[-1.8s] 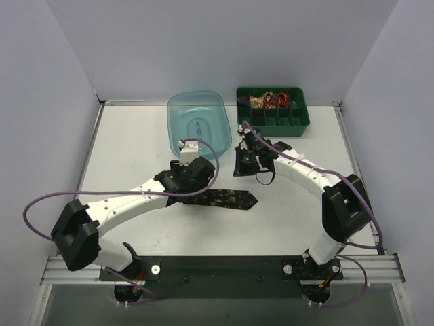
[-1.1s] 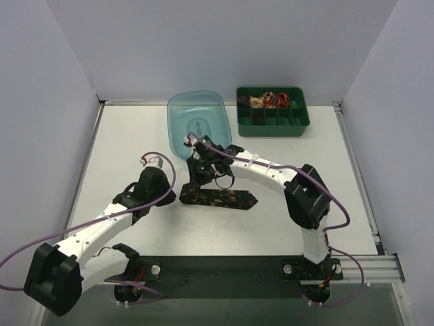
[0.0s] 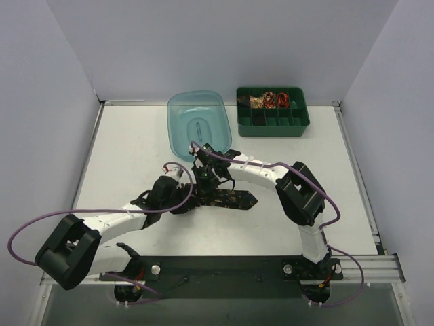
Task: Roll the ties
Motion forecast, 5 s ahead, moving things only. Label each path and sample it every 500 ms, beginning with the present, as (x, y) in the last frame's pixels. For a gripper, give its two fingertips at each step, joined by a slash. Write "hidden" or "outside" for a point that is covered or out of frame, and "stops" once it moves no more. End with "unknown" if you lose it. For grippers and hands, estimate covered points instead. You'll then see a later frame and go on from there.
left gripper: (195, 208)/(198, 198) (195, 205)/(199, 194) (197, 204)/(200, 191) (198, 200)/(201, 188) (189, 193)/(192, 183) (186, 186)/(189, 179) (189, 187)/(196, 179) (191, 187)/(196, 178) (193, 186)/(198, 177) (193, 187)/(197, 178) (189, 190)/(193, 182)
right gripper: (200, 194)/(205, 193) (202, 192)/(207, 191) (203, 191)/(209, 191) (204, 190)/(210, 190) (207, 184)/(212, 184) (208, 182)/(214, 181) (207, 185)/(213, 185) (207, 185)/(213, 185) (206, 185)/(211, 185) stops

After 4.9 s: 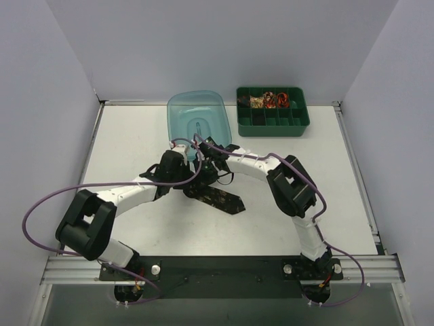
dark floral tie: (214, 196) (209, 198) (213, 201) (215, 202) stops
left gripper: (191, 188)/(195, 180) (186, 195)/(188, 187) (200, 200)/(201, 189) (208, 203)/(209, 190) (203, 199)/(204, 185) (196, 193)/(196, 177) (188, 186)/(188, 170) (192, 209)/(192, 192) (197, 218)/(197, 202) (196, 216)/(200, 200) (197, 214)/(201, 199)
right gripper: (201, 185)/(207, 185) (208, 185)/(214, 184) (227, 182)/(232, 181) (233, 180)/(238, 179) (233, 180)/(238, 179) (232, 180)/(238, 179) (232, 179)/(237, 179) (212, 184)/(217, 184) (202, 188)/(208, 188) (205, 195)/(210, 193) (206, 197)/(211, 196)

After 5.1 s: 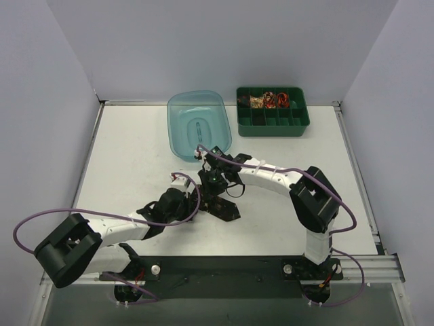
left gripper: (197, 213)/(201, 198) (197, 213)/(201, 198) (198, 212)/(202, 197) (198, 211)/(203, 196) (200, 210)/(204, 195) (194, 212)/(195, 196) (188, 203)/(194, 195) (187, 200)/(197, 191) (191, 200)/(203, 192) (197, 201)/(206, 192) (198, 202)/(207, 193)
right gripper: (206, 198)/(212, 196) (210, 183)/(215, 183) (208, 185)/(213, 185) (206, 189)/(212, 188) (207, 187)/(212, 187) (214, 177)/(219, 177) (215, 183)/(221, 183) (214, 193)/(219, 192) (213, 197)/(218, 196) stops

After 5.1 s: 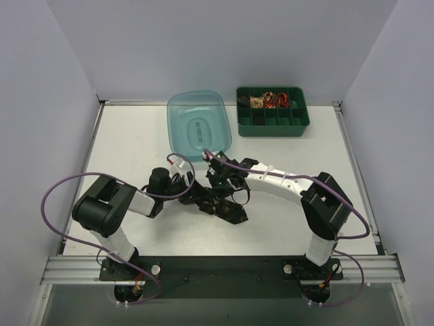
dark floral tie: (221, 206) (221, 206) (221, 206) (220, 206) (219, 205) (218, 204) (213, 203) (204, 196) (195, 196) (192, 198) (198, 196)
left gripper: (198, 202)/(207, 193) (193, 201)/(204, 193) (192, 200)/(203, 194) (194, 202)/(205, 195) (193, 204)/(204, 196) (194, 203)/(203, 195) (192, 200)/(198, 189) (186, 197)/(192, 183) (181, 198)/(187, 186) (184, 200)/(185, 186) (203, 202)/(203, 187)
right gripper: (216, 199)/(221, 198) (219, 199)/(225, 198) (220, 202)/(226, 202) (218, 204)/(223, 204) (215, 202)/(220, 202) (213, 201)/(219, 200) (212, 197)/(218, 196) (215, 187)/(220, 187) (222, 183)/(228, 182) (228, 184)/(233, 183) (233, 185)/(238, 185)

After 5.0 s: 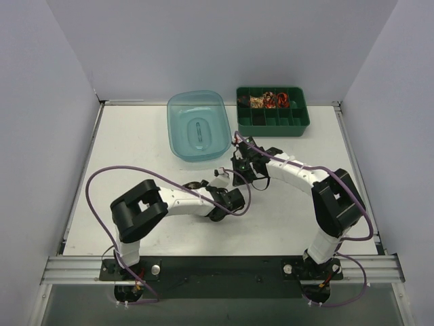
left gripper: (205, 202)/(205, 187) (212, 204)/(212, 189) (208, 198)/(210, 184) (204, 192)/(208, 178) (194, 198)/(197, 186) (184, 205)/(186, 194) (192, 212)/(197, 198) (201, 219)/(208, 202) stops
right gripper: (233, 185)/(239, 185) (235, 185)/(241, 184) (236, 185)/(241, 184) (236, 185)/(241, 184) (219, 187)/(224, 186) (201, 189)/(206, 188) (204, 193)/(209, 192) (207, 197)/(213, 196) (206, 182)/(211, 181) (205, 183)/(211, 182) (205, 189)/(211, 188)

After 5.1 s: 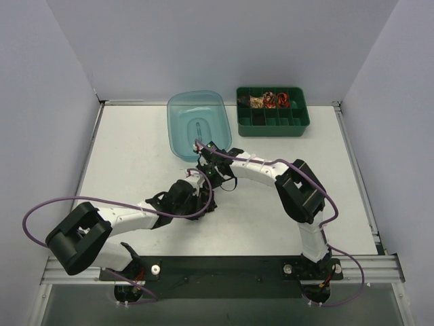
dark floral tie: (203, 201) (203, 199) (203, 199) (203, 199) (203, 199) (205, 200) (207, 202) (210, 202) (211, 194) (212, 185) (214, 181)
left gripper: (203, 217)/(209, 200) (202, 217)/(203, 198) (190, 199)/(201, 190) (187, 195)/(201, 188) (188, 200)/(203, 190) (191, 202)/(204, 192) (194, 203)/(205, 193) (196, 203)/(206, 193) (199, 196)/(208, 186) (202, 188)/(209, 179) (203, 184)/(210, 175)
right gripper: (205, 190)/(211, 190) (215, 175)/(220, 174) (216, 182)/(232, 181) (215, 189)/(230, 191) (212, 194)/(222, 201) (213, 196)/(221, 203) (214, 196)/(222, 202) (217, 187)/(231, 193) (218, 183)/(230, 188) (219, 180)/(228, 185) (218, 179)/(227, 186)

